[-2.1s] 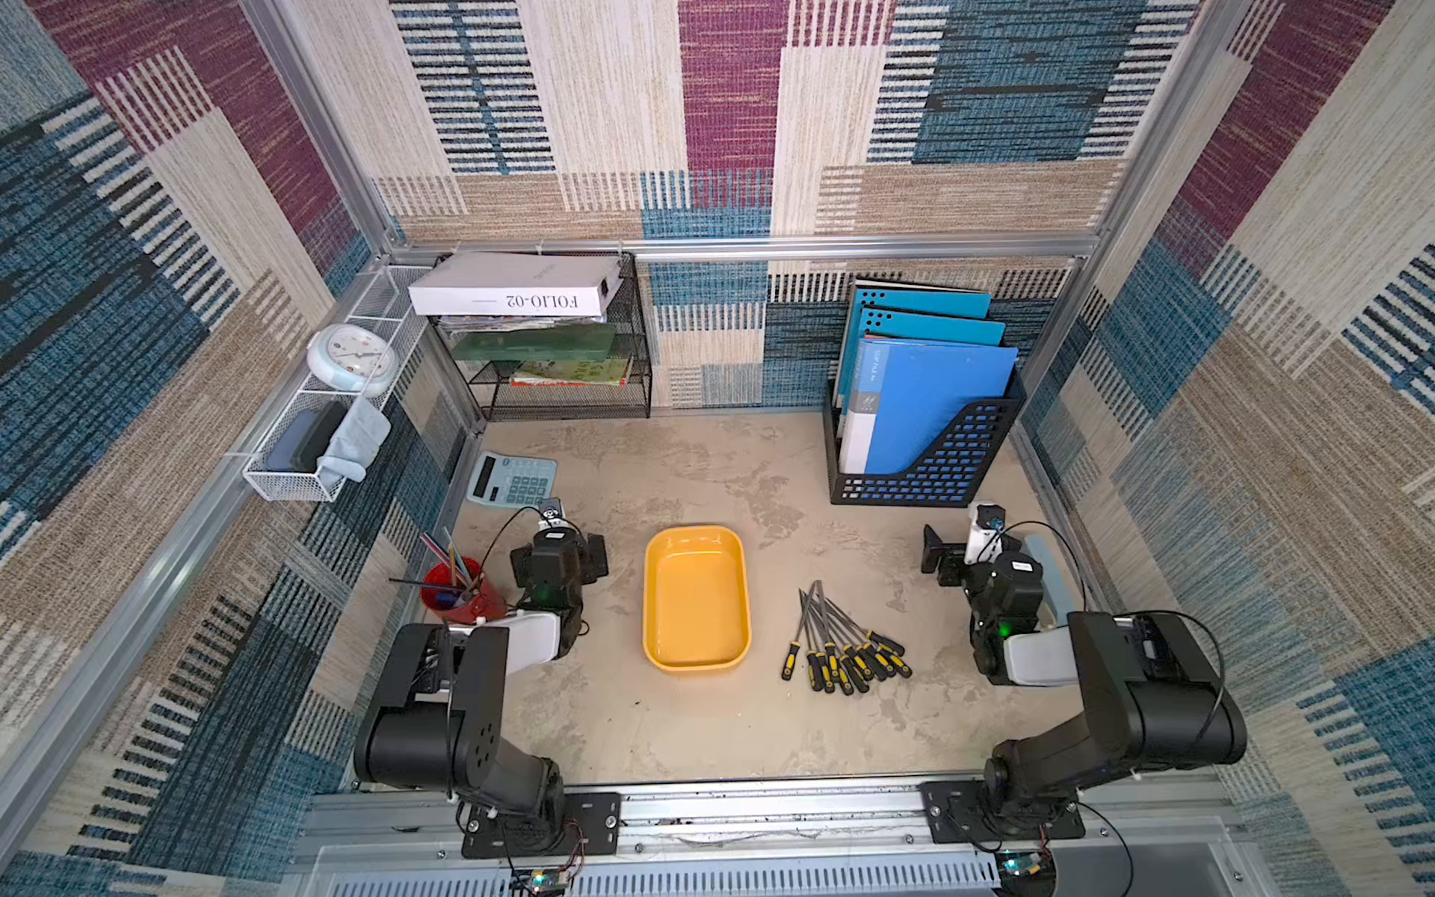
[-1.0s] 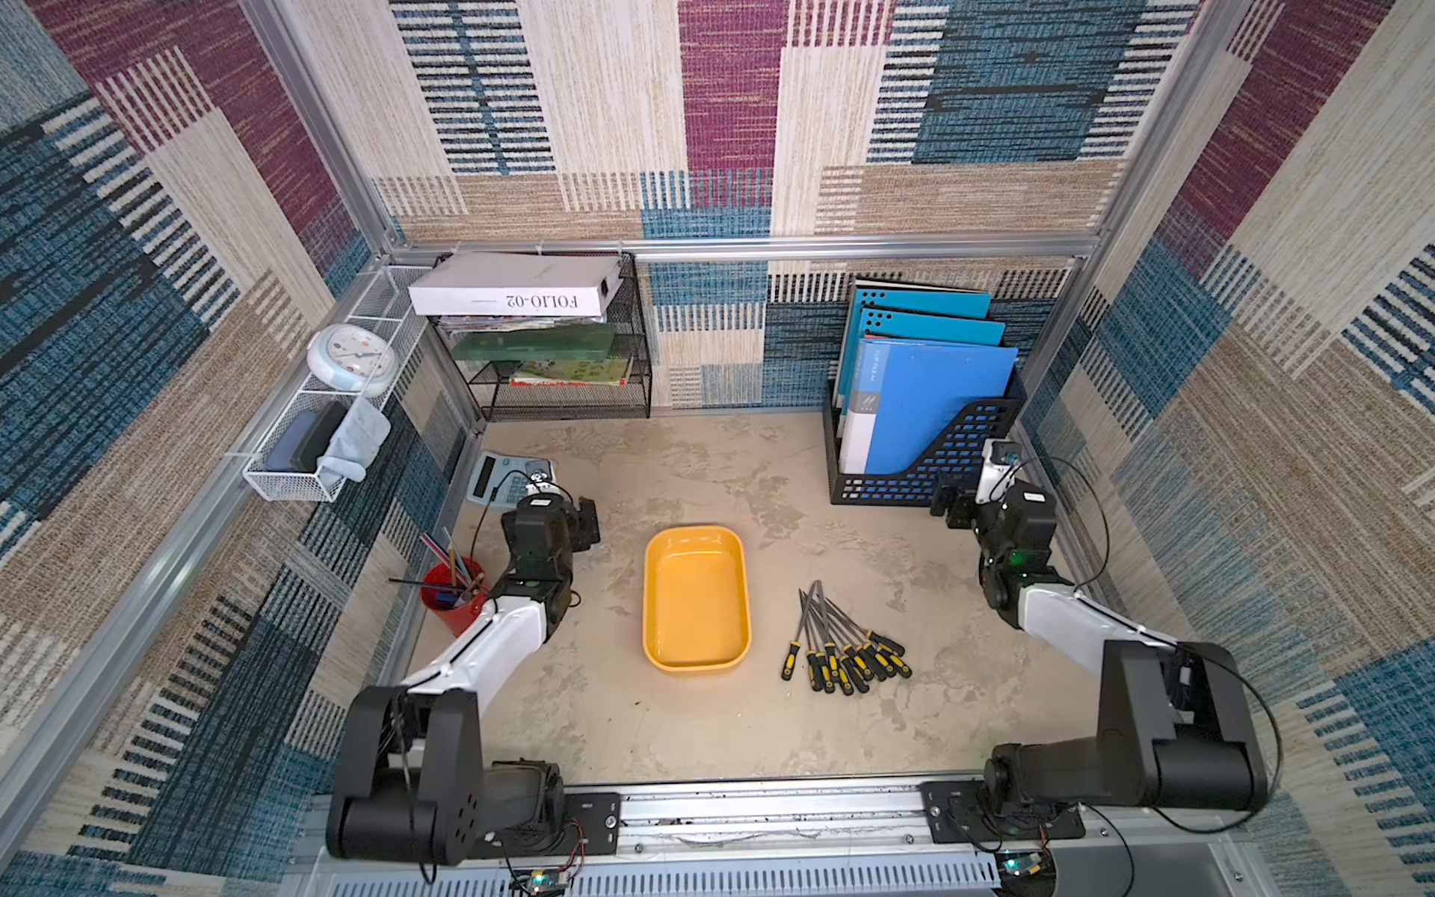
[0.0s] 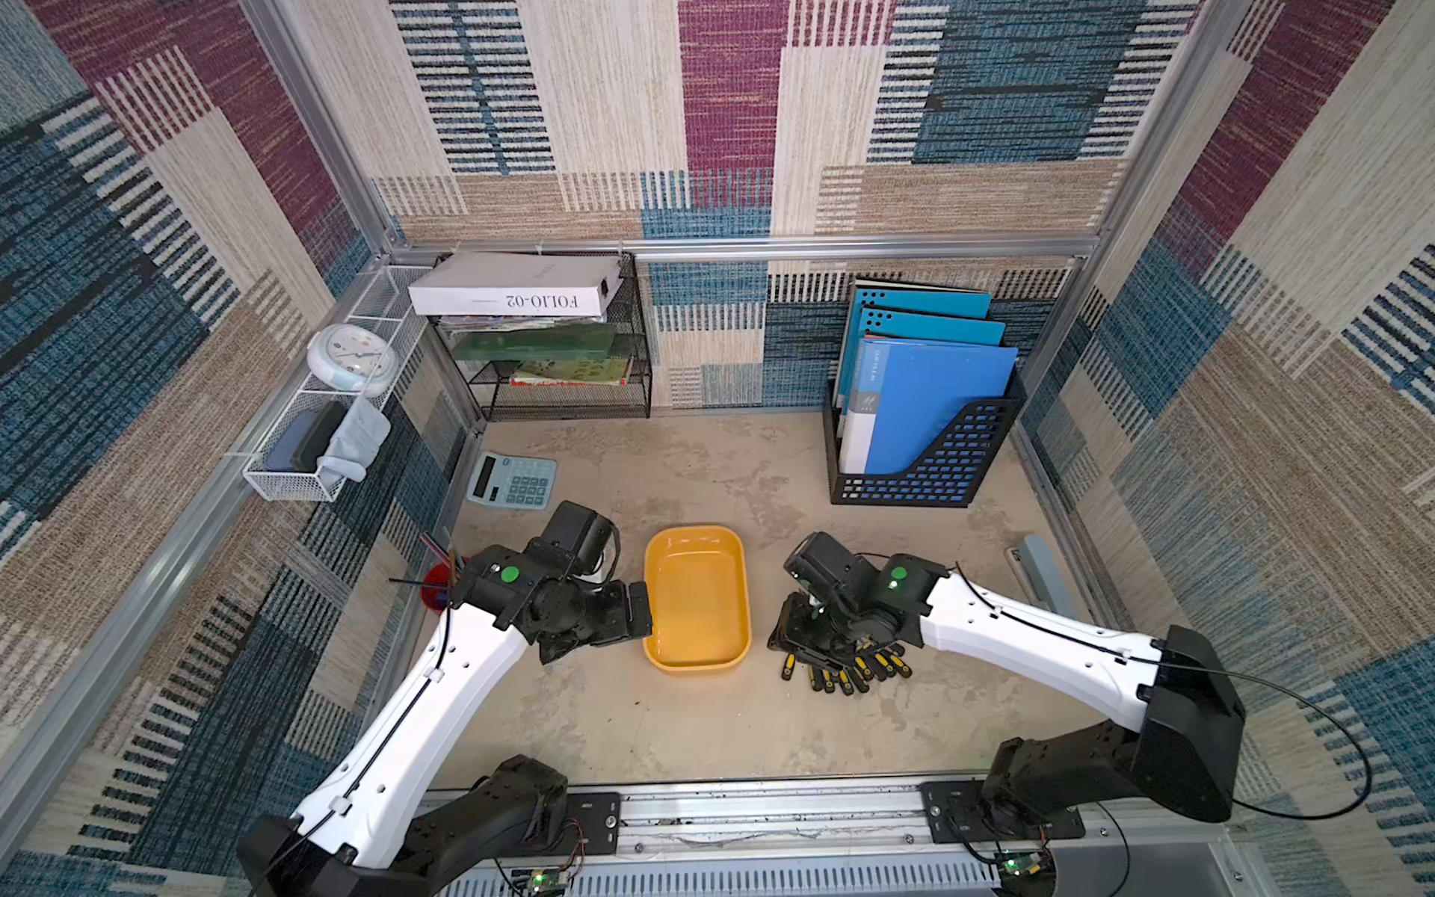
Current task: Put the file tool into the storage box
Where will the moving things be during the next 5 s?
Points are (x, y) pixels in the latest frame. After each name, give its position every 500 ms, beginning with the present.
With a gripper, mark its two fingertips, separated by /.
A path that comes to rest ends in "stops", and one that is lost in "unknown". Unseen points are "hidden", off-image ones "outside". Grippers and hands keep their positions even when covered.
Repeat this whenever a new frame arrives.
file with black and yellow handle: (796, 641) (796, 641) (796, 641) (795, 637) (778, 579) (751, 588) (731, 608) (709, 615) (685, 618) stops
robot's left gripper: (584, 639)/(650, 623) (586, 638)/(652, 628) (590, 632)/(655, 623) (593, 618)/(658, 609) (655, 605)/(701, 582) (705, 606)/(735, 580) (729, 578)/(740, 569) (709, 575)/(711, 574) (690, 579)/(692, 578) (682, 591)/(684, 590) (680, 601)/(686, 600)
robot's right gripper: (771, 642)/(798, 655) (772, 662)/(792, 669) (780, 665)/(798, 671) (791, 667)/(795, 668) (771, 623)/(780, 624) (748, 635)/(756, 635) (730, 646)/(738, 646) (720, 618)/(759, 619) (751, 586)/(793, 595) (763, 590)/(808, 599) (813, 661)/(853, 664)

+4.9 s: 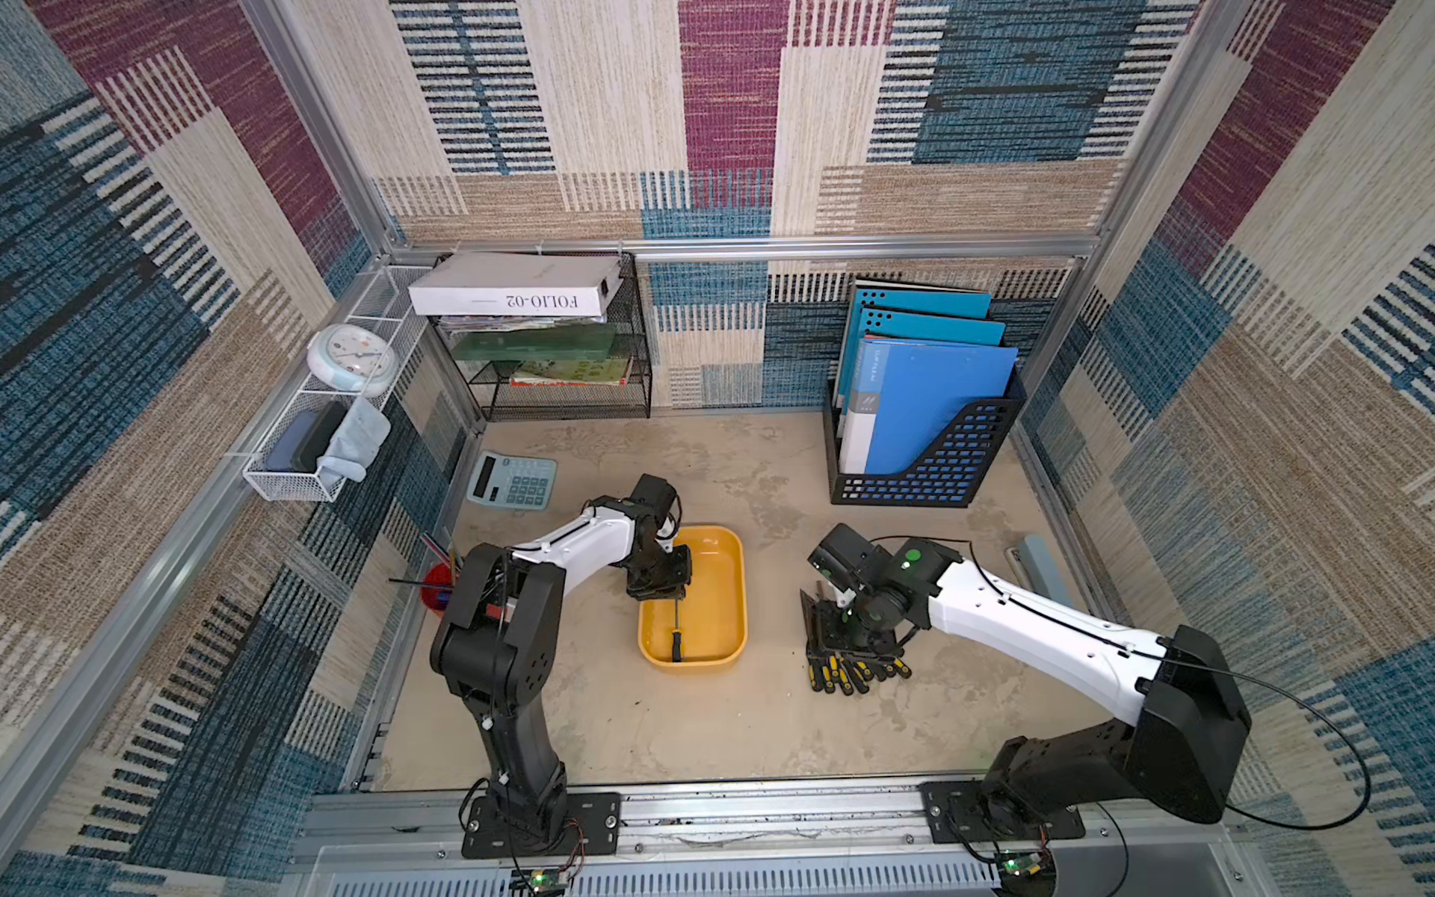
file with black and yellow handle: (812, 644) (812, 644) (812, 644) (814, 639) (799, 632) (774, 623) (749, 614) (714, 604) (693, 610) (691, 625) (693, 623)
robot's left gripper: (682, 598)/(684, 598) (677, 605)/(689, 602) (673, 577)/(693, 570) (672, 573)/(692, 565) (677, 573)/(701, 563) (735, 594)/(765, 572) (754, 581)/(755, 581) (708, 563)/(710, 562) (700, 576)/(702, 576) (698, 601)/(701, 600) (693, 592)/(708, 589)
robot's right gripper: (808, 652)/(849, 657) (818, 674)/(848, 675) (823, 678)/(843, 677) (831, 677)/(840, 676) (835, 665)/(844, 664) (787, 656)/(797, 655) (759, 664)/(768, 664) (752, 625)/(796, 630) (776, 623)/(820, 630) (793, 653)/(835, 657) (794, 680)/(822, 680)

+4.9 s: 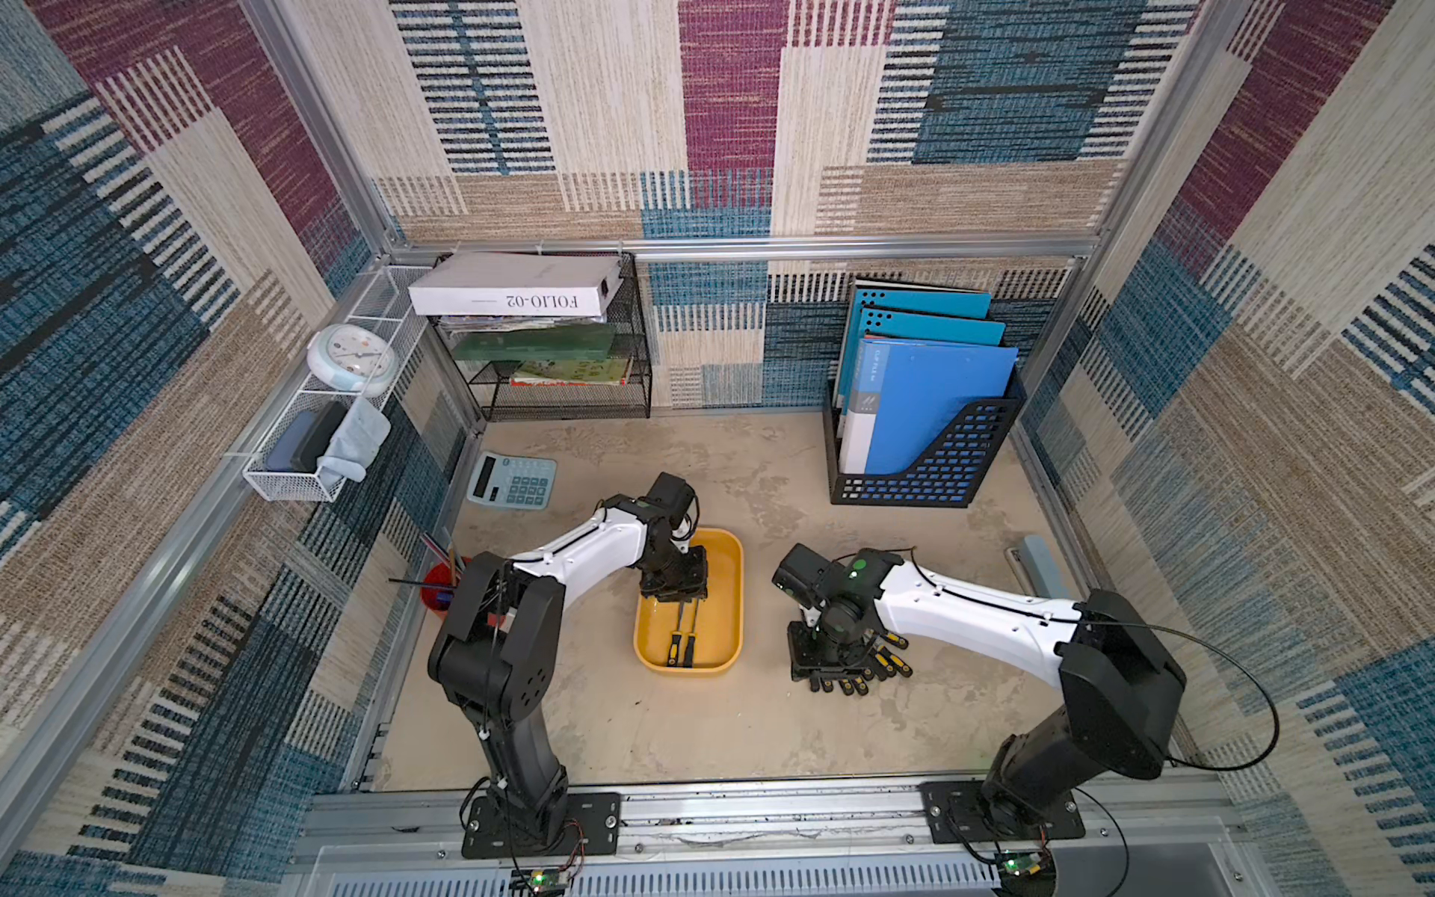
file with black and yellow handle: (809, 648) (809, 648) (806, 646) (793, 641) (763, 635) (739, 639) (729, 637) (712, 616) (700, 619) (695, 629) (691, 632)
robot's left gripper: (691, 598)/(707, 595) (699, 562)/(714, 558) (693, 566)/(708, 561) (686, 576)/(708, 568) (715, 598)/(741, 580) (725, 604)/(742, 592) (729, 602)/(731, 600) (713, 565)/(716, 565) (705, 568)/(708, 568) (700, 594)/(703, 594) (695, 598)/(710, 596)
robot's right gripper: (794, 676)/(823, 677) (797, 685)/(820, 685) (803, 685)/(818, 684) (799, 681)/(808, 679) (764, 685)/(773, 684) (740, 694)/(749, 693) (731, 691)/(740, 690) (714, 661)/(758, 658) (776, 649)/(819, 659) (794, 674)/(832, 677) (807, 688)/(836, 688)

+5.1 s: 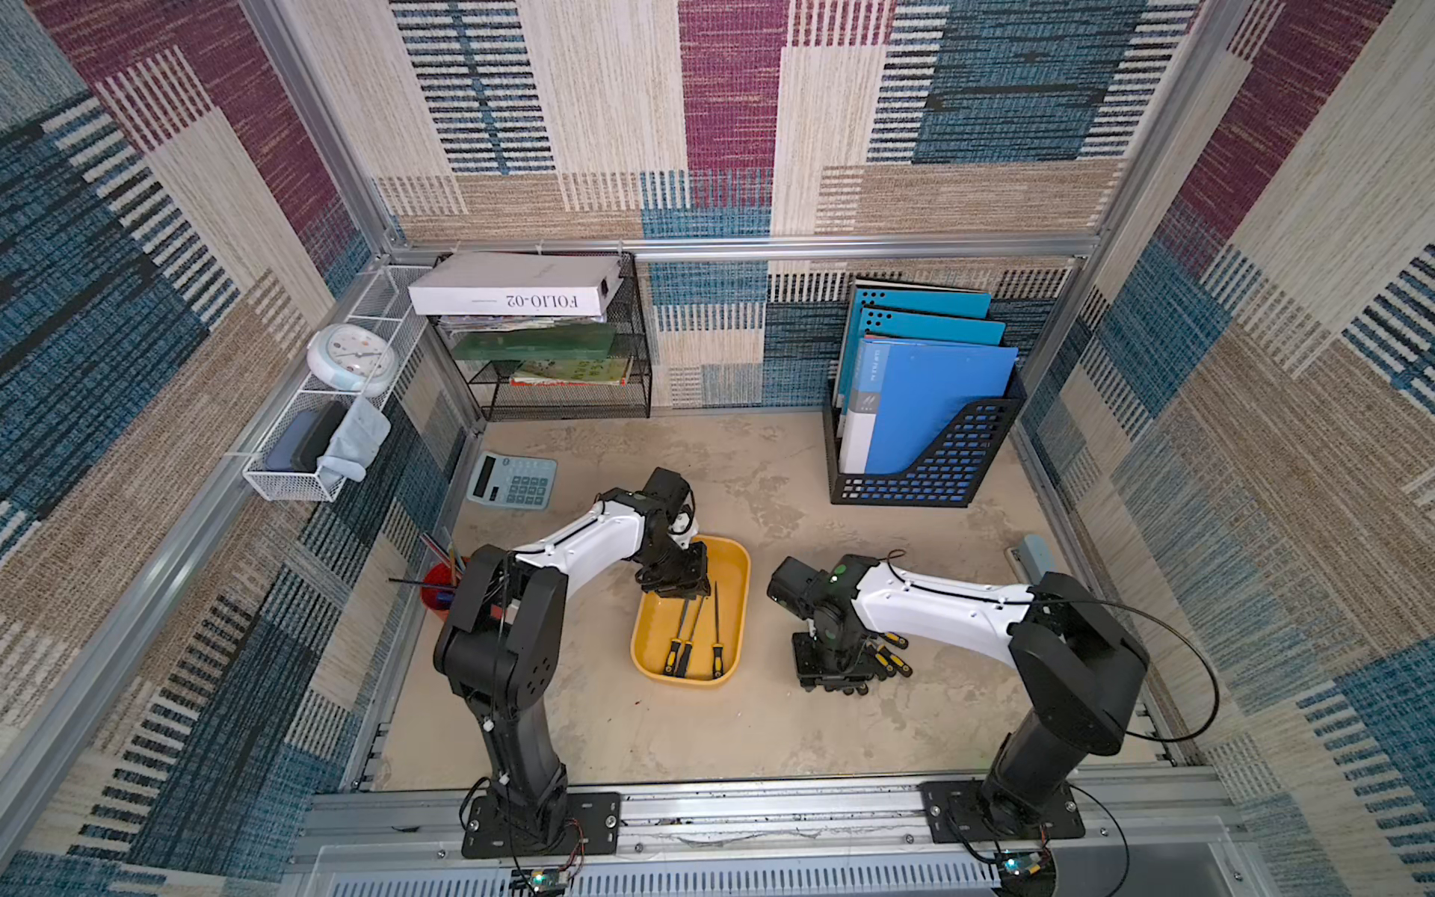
file with black and yellow handle: (821, 650) (814, 648) (787, 639) (760, 630) (739, 625) (704, 608) (694, 629) (697, 632) stops
robot's left gripper: (696, 596)/(710, 593) (700, 569)/(716, 565) (713, 579)/(737, 567) (731, 597)/(753, 584) (744, 593)/(747, 592) (704, 558)/(707, 558) (703, 594)/(706, 594) (707, 600)/(715, 599) (705, 580)/(716, 579) (702, 567)/(713, 565) (698, 565)/(709, 562)
robot's right gripper: (807, 688)/(835, 687) (816, 687)/(826, 686) (790, 685)/(800, 683) (760, 683)/(770, 681) (746, 681)/(757, 679) (767, 640)/(807, 647) (798, 658)/(838, 666) (819, 678)/(854, 681) (827, 681)/(850, 680) (837, 686)/(850, 684) (837, 686)/(846, 685)

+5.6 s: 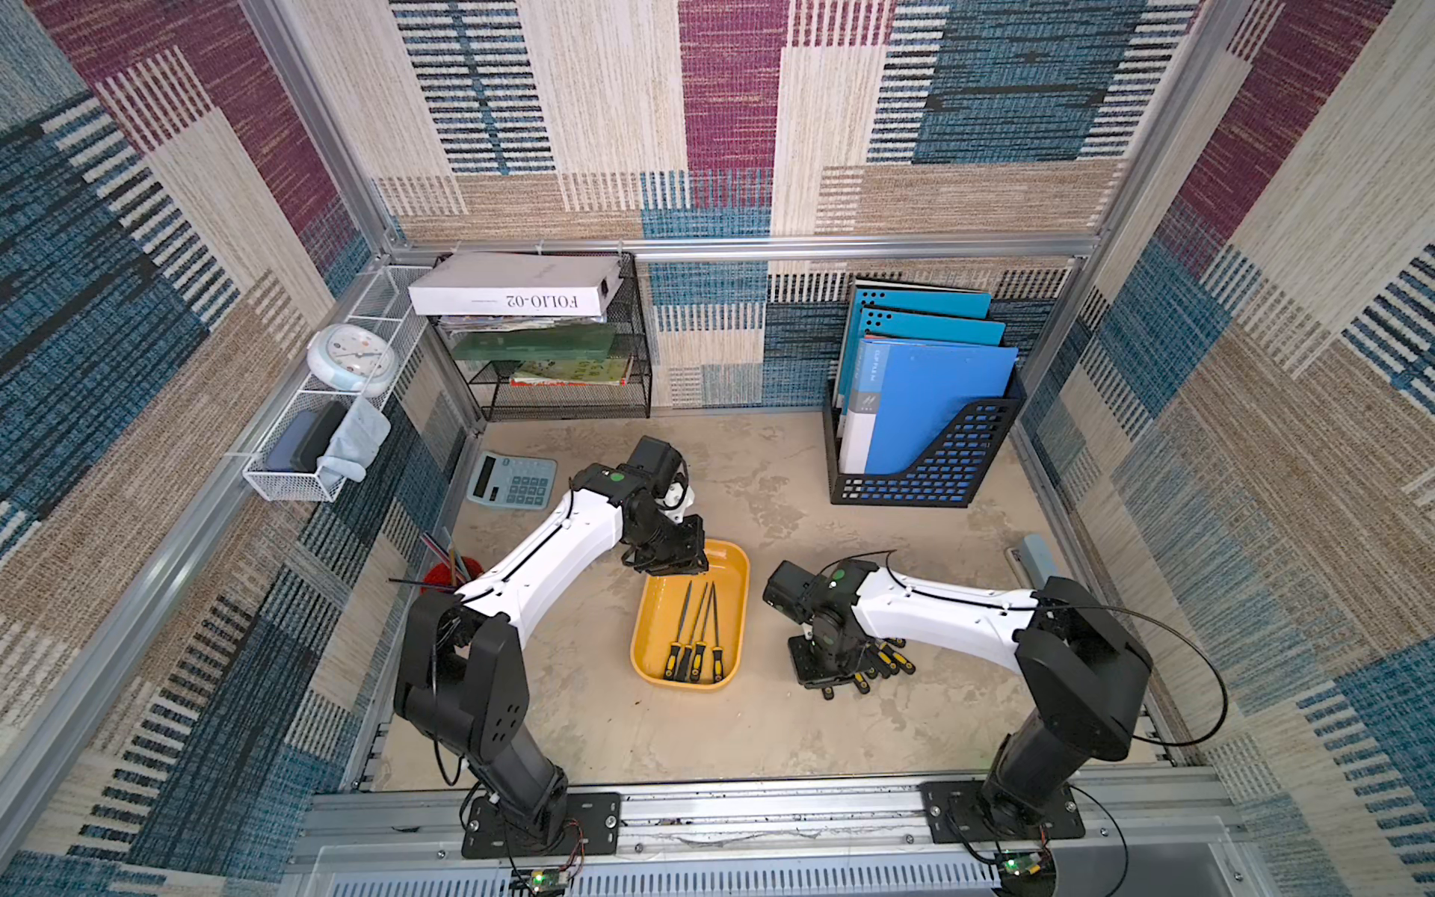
file with black and yellow handle: (816, 655) (813, 651) (809, 648) (795, 640) (761, 636) (734, 623) (682, 599) (666, 621) (658, 635) stops
robot's left gripper: (698, 570)/(708, 568) (695, 576)/(705, 574) (689, 574)/(707, 570) (713, 589)/(735, 578) (734, 606)/(757, 593) (744, 592)/(747, 592) (673, 547)/(675, 547) (663, 580)/(665, 581) (660, 596)/(668, 596) (659, 582)/(671, 582) (662, 570)/(678, 569)
robot's right gripper: (815, 685)/(824, 683) (812, 690)/(834, 686) (817, 688)/(825, 687) (798, 681)/(807, 680) (759, 682)/(768, 681) (742, 674)/(755, 673) (761, 622)/(801, 631) (801, 656)/(842, 660) (829, 685)/(865, 683) (828, 686)/(856, 683) (824, 679)/(854, 675)

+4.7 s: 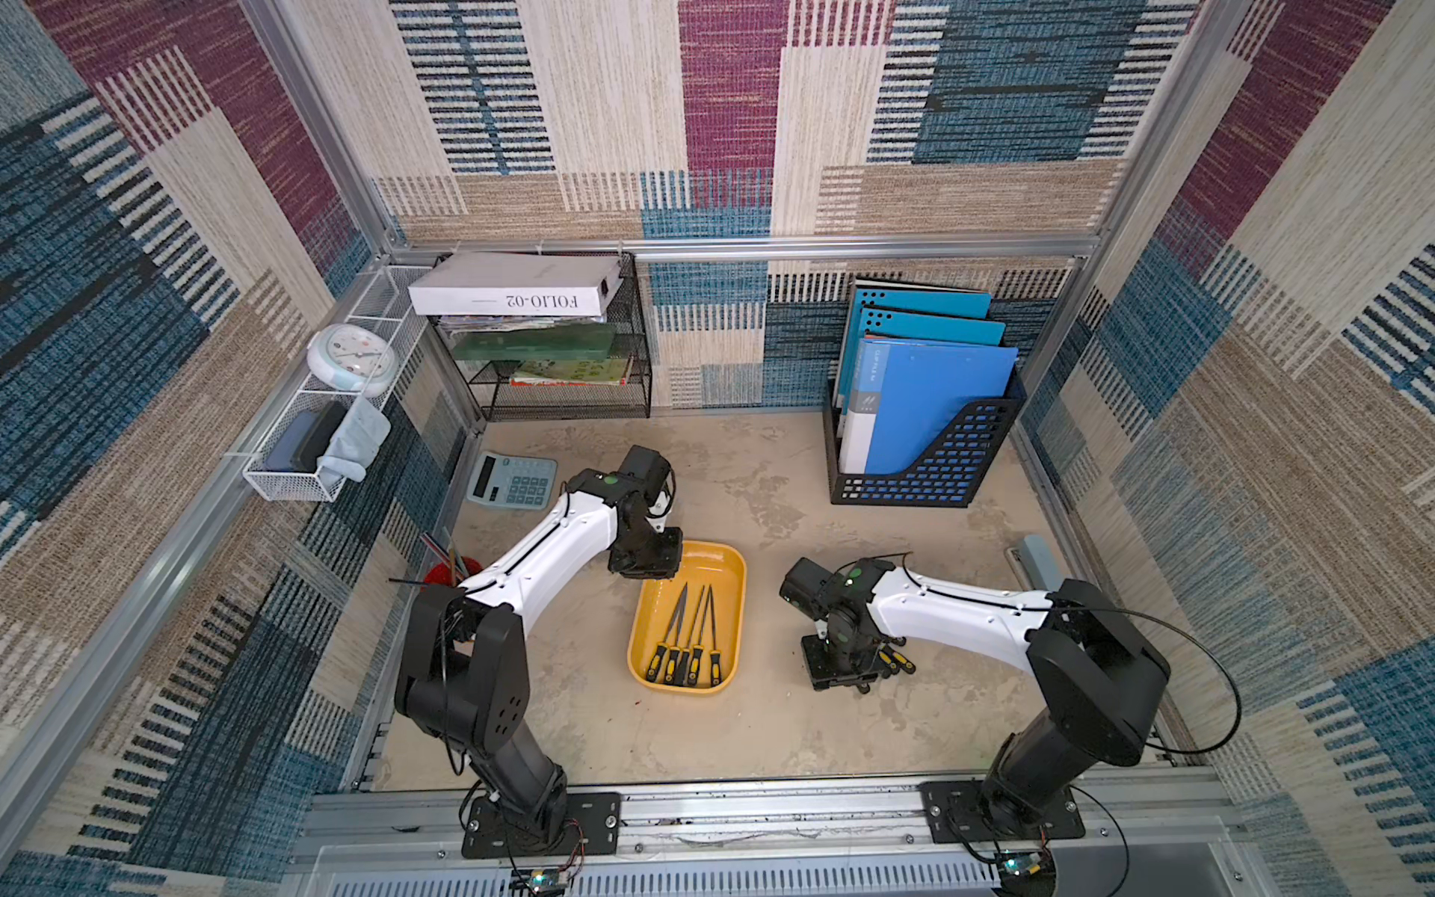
file with black and yellow handle: (843, 653) (843, 653) (839, 653) (826, 656) (810, 649) (778, 637) (748, 633) (720, 630) (700, 634) (687, 639) (686, 641)
robot's left gripper: (662, 575)/(674, 575) (663, 568)/(681, 567) (661, 574)/(679, 572) (660, 577)/(677, 575) (660, 576)/(680, 574) (708, 594)/(734, 581) (719, 601)/(745, 588) (723, 580)/(725, 580) (703, 578)/(705, 577) (695, 603)/(698, 603) (690, 598)/(702, 597)
robot's right gripper: (817, 687)/(844, 683) (834, 681)/(863, 676) (837, 683)/(865, 676) (824, 688)/(844, 683) (819, 686)/(828, 683) (776, 672)/(785, 670) (742, 674)/(751, 673) (724, 650)/(761, 651) (795, 627)/(838, 637) (830, 664)/(873, 664) (830, 666)/(869, 661)

